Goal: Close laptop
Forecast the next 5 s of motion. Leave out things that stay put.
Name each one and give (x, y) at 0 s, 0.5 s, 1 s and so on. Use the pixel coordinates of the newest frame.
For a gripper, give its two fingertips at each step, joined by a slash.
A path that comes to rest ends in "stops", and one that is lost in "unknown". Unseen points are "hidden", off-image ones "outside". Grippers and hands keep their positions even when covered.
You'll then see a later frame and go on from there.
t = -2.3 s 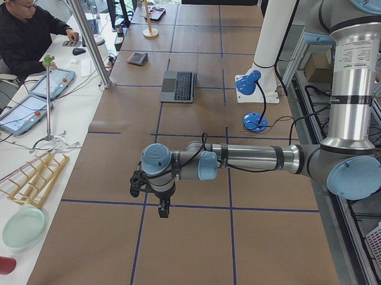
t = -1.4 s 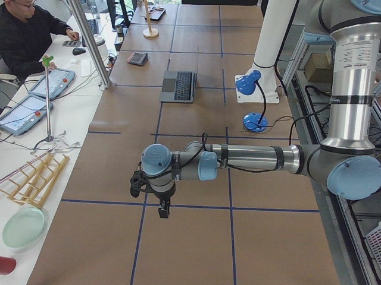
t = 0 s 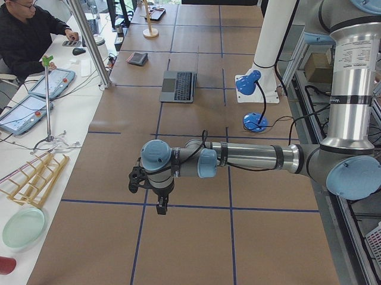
robot's left gripper: (164, 209)/(168, 187) (163, 185)/(167, 164) (176, 131)/(178, 114) (185, 90)/(185, 74) (199, 72)/(198, 59) (208, 69)/(206, 57) (212, 69)/(211, 64) (212, 68)/(212, 68) (210, 70)/(210, 70) (207, 73)/(207, 73) (203, 75)/(203, 74)
robot's right gripper: outside outside outside outside (186, 3)/(186, 0) (186, 17)/(188, 15) (194, 31)/(196, 29) (206, 44)/(206, 43) (210, 53)/(210, 53) (208, 57)/(208, 57) (200, 57)/(200, 57)

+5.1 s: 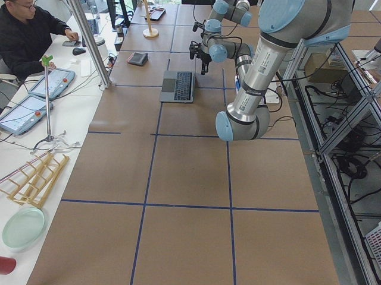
robot's left gripper: (203, 75)/(203, 74) (197, 73)/(197, 73) (185, 75)/(185, 75) (179, 79)/(179, 78) (175, 83)/(175, 82) (169, 88)/(169, 88) (167, 93)/(167, 93) (165, 94)/(165, 94) (159, 90)/(158, 80) (157, 100)/(157, 87) (154, 126)/(157, 113)
robot's right gripper: (197, 58)/(197, 58) (189, 58)/(189, 58) (185, 56)/(185, 56) (178, 60)/(178, 60) (171, 63)/(171, 63) (170, 62)/(170, 62) (168, 58)/(168, 58) (167, 52)/(167, 52) (172, 36)/(174, 33) (177, 27)/(178, 22) (183, 13)/(181, 7)

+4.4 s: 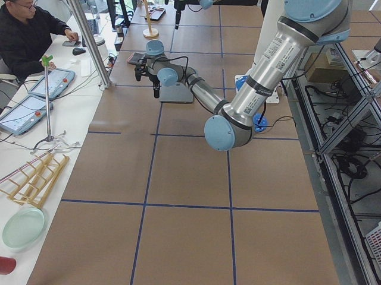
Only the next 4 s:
robot's left gripper: (157, 98)/(157, 85) (155, 120)/(158, 106) (149, 159)/(155, 142) (155, 201)/(160, 180) (159, 207)/(163, 186) stops
robot's right gripper: (177, 29)/(177, 24) (182, 16)/(180, 10) (188, 2)/outside (191, 3)/outside (193, 1)/outside stops

